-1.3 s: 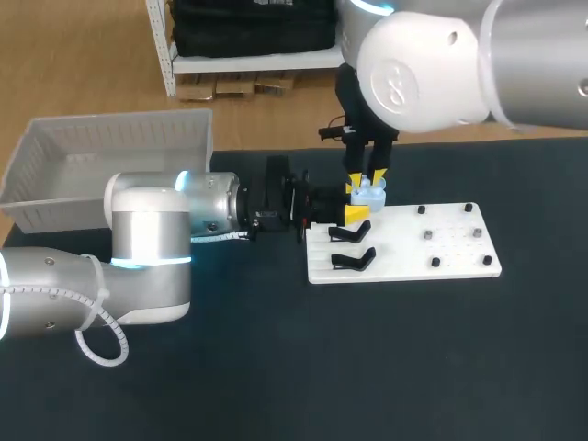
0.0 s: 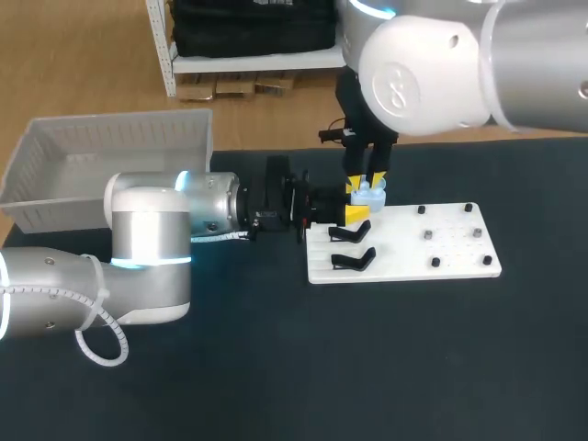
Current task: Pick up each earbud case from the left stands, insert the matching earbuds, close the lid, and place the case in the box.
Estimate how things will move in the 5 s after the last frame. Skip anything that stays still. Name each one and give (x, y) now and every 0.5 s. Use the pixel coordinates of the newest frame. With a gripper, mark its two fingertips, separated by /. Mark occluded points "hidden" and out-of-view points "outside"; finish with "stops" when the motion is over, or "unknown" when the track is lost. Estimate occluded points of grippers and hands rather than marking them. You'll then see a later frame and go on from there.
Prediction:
light blue earbud case: (368, 195) (368, 195) (368, 195) (368, 195) (368, 195) (368, 195) (368, 195) (368, 195) (368, 197) (360, 191) (286, 165)
robot's left gripper: (368, 198)/(368, 208) (368, 198)/(368, 208) (368, 198)/(368, 208) (368, 198)/(369, 208) (369, 198)/(369, 208) (368, 198)/(369, 208) (368, 198)/(369, 208) (368, 198)/(369, 208) (368, 198)/(369, 209) (367, 196)/(367, 206) (285, 159)/(286, 170)
robot's right gripper: (360, 188)/(370, 187) (360, 188)/(370, 187) (359, 188)/(369, 186) (359, 188)/(369, 187) (359, 190)/(368, 188) (342, 188)/(378, 184) (367, 145)/(424, 151) (378, 165)/(433, 172) (378, 187)/(434, 192) (381, 155)/(438, 163) (401, 154)/(457, 165)

